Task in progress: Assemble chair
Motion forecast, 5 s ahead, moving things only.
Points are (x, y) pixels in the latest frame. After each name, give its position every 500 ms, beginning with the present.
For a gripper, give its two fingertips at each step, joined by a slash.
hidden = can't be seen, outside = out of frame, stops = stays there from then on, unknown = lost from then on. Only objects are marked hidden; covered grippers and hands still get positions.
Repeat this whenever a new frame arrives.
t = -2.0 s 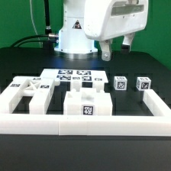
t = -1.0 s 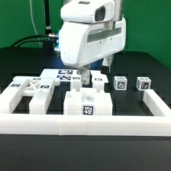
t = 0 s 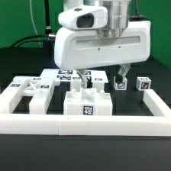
white chair seat: (88, 103) (88, 103) (88, 103) (88, 103) (91, 104) (95, 106) (101, 108) (113, 109) (123, 111) (127, 112) (124, 111)
gripper: (88, 85)/(115, 81) (87, 90)/(117, 87) (90, 103)/(119, 100) (91, 108)/(119, 105) (104, 106)/(106, 106) (104, 106)/(106, 106) (124, 112)/(125, 112) (140, 115)/(141, 115) (144, 116)/(146, 115) (148, 116)/(149, 116) (146, 107)/(149, 107)

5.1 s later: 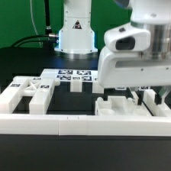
white chair leg: (98, 84) (98, 84) (98, 84) (98, 84) (98, 84) (98, 84) (98, 84) (98, 84) (98, 84) (99, 84) (100, 80)
gripper: (143, 102)/(154, 101) (117, 70)/(148, 67) (113, 73)/(143, 70) (91, 76)/(117, 74) (91, 74)/(118, 72) (85, 71)/(111, 71) (86, 74)/(111, 74) (87, 80)/(111, 80) (85, 84)/(109, 84) (92, 84)/(106, 85) (94, 83)/(105, 83)

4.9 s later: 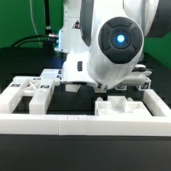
white chair leg: (100, 84) (100, 64) (102, 64) (102, 61) (105, 65) (120, 71) (132, 76) (136, 84) (146, 84) (144, 90) (144, 95)
gripper: (94, 84)/(105, 84) (94, 65)/(106, 64) (95, 66)/(107, 64) (95, 60)/(107, 59) (98, 61)/(111, 60) (108, 65)/(123, 64) (123, 70)/(138, 69) (128, 78)/(143, 77) (138, 77)/(153, 76) (137, 83)/(151, 82) (137, 88)/(151, 87)

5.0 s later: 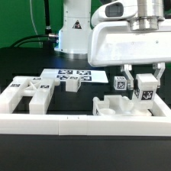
white chair seat: (122, 110) (126, 110) (129, 110) (129, 110) (129, 110) (129, 110) (129, 110) (129, 110) (132, 110) (133, 110) (135, 110)
white chair leg: (144, 95) (148, 96) (150, 96) (150, 96) (150, 96) (150, 96) (150, 96) (151, 96) (152, 96) (153, 96) (155, 97)
gripper: (137, 88)/(151, 87) (144, 88)/(158, 87) (135, 88)/(165, 86) (129, 72)/(161, 71) (127, 71)/(159, 69) (131, 76)/(163, 72) (136, 82)/(167, 79) (144, 82)/(159, 80) (145, 82)/(160, 81) (147, 82)/(163, 83) (151, 82)/(164, 84)

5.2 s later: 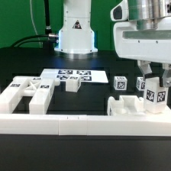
gripper: (152, 83)/(163, 85) (149, 82)/(168, 86) (143, 82)/outside (139, 86)/outside (140, 86)/(169, 81) (149, 85)/(162, 83) (150, 84)/(165, 85) (152, 84)/(166, 86) (158, 84)/(167, 88) (156, 83)/(166, 89) (148, 83)/outside

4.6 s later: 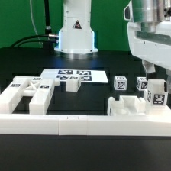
gripper: (154, 82)/(169, 90) (147, 83)/outside (139, 87)/outside (137, 89)/outside (144, 89)/(165, 87) (149, 88)/(165, 89) (150, 88)/(165, 90) (152, 87)/(165, 91) (157, 87)/(165, 92) (149, 85)/outside (143, 86)/outside

